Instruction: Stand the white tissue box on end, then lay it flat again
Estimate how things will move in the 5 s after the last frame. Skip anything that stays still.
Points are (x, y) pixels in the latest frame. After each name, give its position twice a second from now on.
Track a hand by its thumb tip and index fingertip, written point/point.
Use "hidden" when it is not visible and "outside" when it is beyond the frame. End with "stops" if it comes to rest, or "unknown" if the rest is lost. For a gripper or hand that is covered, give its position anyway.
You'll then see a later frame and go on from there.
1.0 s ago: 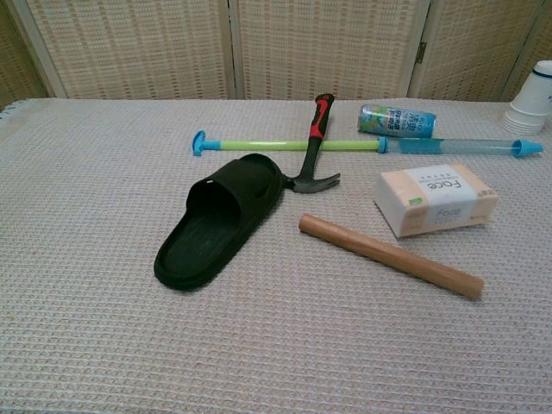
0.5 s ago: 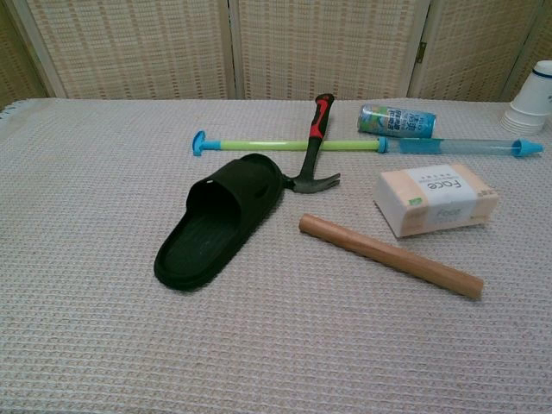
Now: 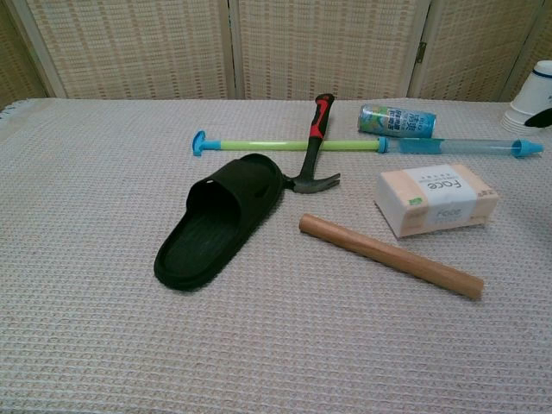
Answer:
white tissue pack: (436, 198) (436, 198) (438, 203) (437, 199) (424, 156) (475, 137) (473, 162) (472, 183) (479, 188) (482, 192) (483, 192)
five-fingered robot hand: (550, 195)/(524, 124) (456, 220)/(411, 151) (434, 229)/(392, 172) (424, 218)/(399, 167) (417, 159)/(419, 107) (484, 125)/(492, 87) (482, 151)/(490, 117) (481, 173)/(487, 138) (491, 185)/(493, 143) (502, 191)/(499, 130) (519, 177)/(501, 86)

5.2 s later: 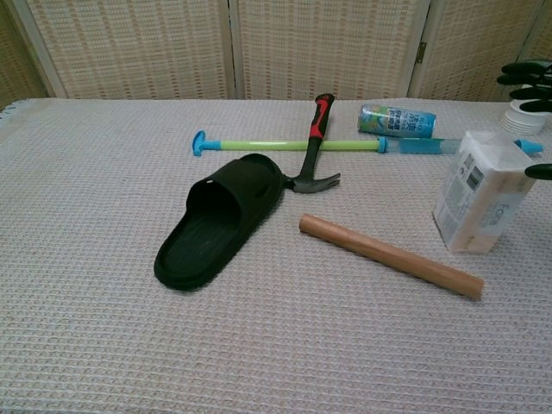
white tissue pack: (484, 192) (484, 192) (484, 192) (484, 192) (486, 185) (473, 146) (446, 129) (435, 172) (440, 195) (450, 205) (451, 206)
five-fingered robot hand: (525, 172)/(502, 69) (529, 170)/(498, 72) (535, 178)/(492, 95) (511, 190)/(467, 119) (509, 178)/(475, 121) (503, 137)/(485, 92) (489, 123)/(481, 84) (474, 171)/(465, 132) (482, 202)/(467, 161) (499, 219)/(472, 162) outside

